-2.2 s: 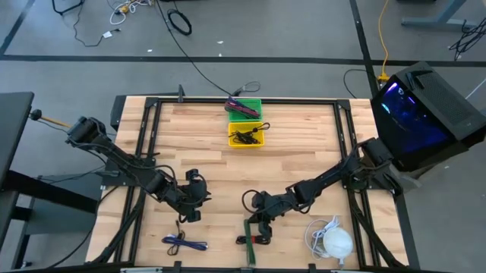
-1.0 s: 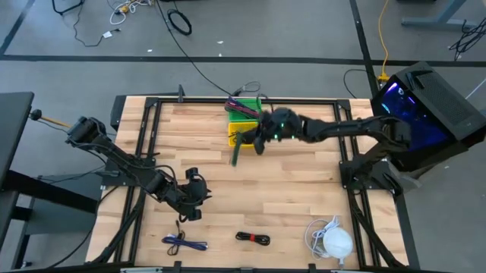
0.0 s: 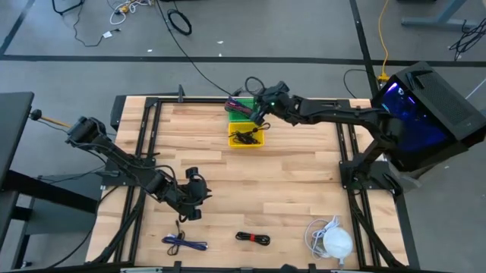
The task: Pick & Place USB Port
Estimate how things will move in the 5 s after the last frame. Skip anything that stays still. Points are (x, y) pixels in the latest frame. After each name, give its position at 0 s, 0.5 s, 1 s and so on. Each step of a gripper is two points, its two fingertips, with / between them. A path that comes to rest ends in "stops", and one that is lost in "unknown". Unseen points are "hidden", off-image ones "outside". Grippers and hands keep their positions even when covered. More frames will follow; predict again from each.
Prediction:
green cable bundle: (254, 108) (257, 105) (259, 103) (256, 105) (249, 109) (241, 117) stops
black cable with red strap: (253, 238) (253, 238) (253, 238) (253, 238) (253, 238) (253, 238) (253, 238) (253, 238) (253, 238) (253, 238) (252, 224)
robot's right gripper: (258, 98)/(258, 98) (261, 93)/(261, 93) (263, 90)/(263, 90) (258, 96)/(258, 96) (251, 101)/(251, 101) (248, 105)/(251, 101) (239, 141)/(241, 135) (249, 199)/(250, 191) (254, 233)/(255, 226) (255, 242)/(257, 234) (257, 233)/(257, 232)

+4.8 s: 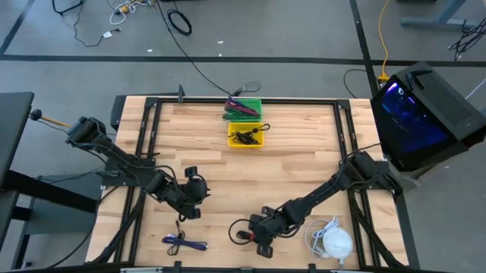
black cable with red strap: (253, 237) (250, 205) (248, 147) (248, 137) (247, 134) (248, 133) stops
blue cable bundle: (185, 243) (185, 243) (185, 243) (185, 243) (185, 243) (185, 243) (185, 243) (185, 243) (187, 243) (189, 230) (190, 191)
robot's left gripper: (211, 191)/(211, 195) (211, 191)/(211, 195) (211, 190)/(212, 194) (212, 187)/(212, 191) (212, 187)/(212, 191) (212, 188)/(212, 192) (192, 226)/(191, 229) (186, 239)/(185, 243) (186, 241)/(185, 247) (196, 242)/(196, 243) (190, 182)/(190, 183)
robot's right gripper: (258, 239)/(258, 237) (253, 206)/(253, 205) (250, 152)/(250, 152) (252, 134)/(252, 134) (249, 134)/(249, 133) (244, 134)/(246, 128) (237, 155)/(238, 148) (236, 167)/(236, 161) (236, 167)/(236, 161) (236, 166)/(236, 160) (242, 173)/(243, 167)

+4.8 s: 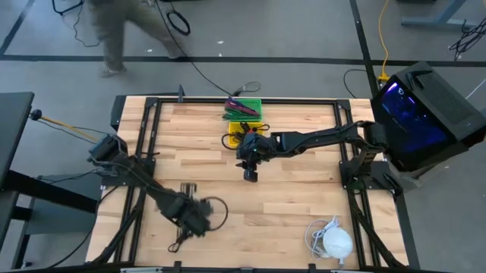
blue cable bundle: (189, 212) (192, 159) (207, 132) (225, 114) (238, 111) stops
robot's left gripper: (194, 211)/(194, 212) (194, 158)/(194, 159) (214, 131)/(214, 132) (229, 116)/(229, 117) (240, 108)/(240, 109) (239, 109)/(239, 110) (240, 106)/(241, 111) (236, 109)/(236, 115) (215, 134)/(215, 140) (190, 188)/(191, 194) (175, 229)/(178, 234)
robot's right gripper: (237, 166)/(237, 159) (248, 191)/(248, 184) (244, 206)/(245, 199) (245, 204)/(246, 197) (246, 204)/(247, 197) stops

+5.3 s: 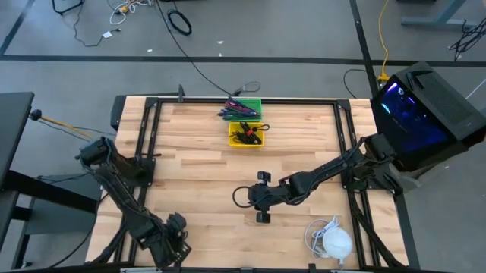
thin black USB cable: (178, 238) hidden hidden (175, 220) (181, 181) (201, 146) (220, 138) (234, 133) (238, 135) (241, 136) (243, 137)
robot's left gripper: (177, 242)/(181, 246) (175, 243)/(179, 246) (181, 241)/(184, 244) (185, 242)/(185, 243) (188, 189)/(188, 190) (211, 154)/(211, 155) (231, 137)/(231, 139) (240, 137)/(240, 138) (244, 137)/(244, 138) stops

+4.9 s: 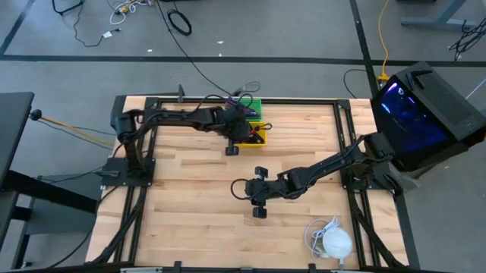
robot's left gripper: (245, 139)/(245, 140) (245, 137)/(245, 142) (243, 127)/(243, 132) (212, 125)/(212, 130) (184, 135)/(184, 140) (168, 129)/(169, 134) (174, 123)/(175, 129) (188, 138)/(189, 140) (193, 159)/(193, 159) (192, 168)/(192, 168) (192, 168)/(192, 168)
robot's right gripper: (245, 198)/(246, 191) (245, 198)/(246, 191) (243, 192)/(244, 185) (244, 154)/(245, 148) (269, 128)/(270, 124) (287, 136)/(288, 134) (291, 144)/(291, 141) (291, 146)/(291, 143) (291, 147)/(291, 145) (291, 154)/(291, 151) (292, 157)/(292, 155)

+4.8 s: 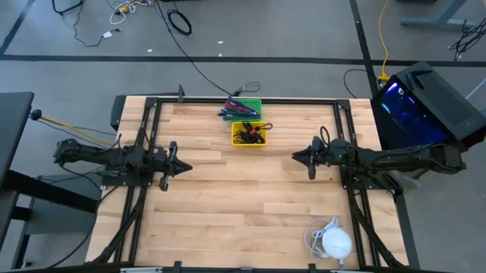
robot's right gripper: (292, 157)/(292, 154) (292, 157)/(292, 155) (296, 149)/(296, 146) (310, 140)/(310, 138) (318, 138)/(317, 135) (316, 139)/(316, 136) (305, 151)/(305, 148) (304, 158)/(304, 155) stops

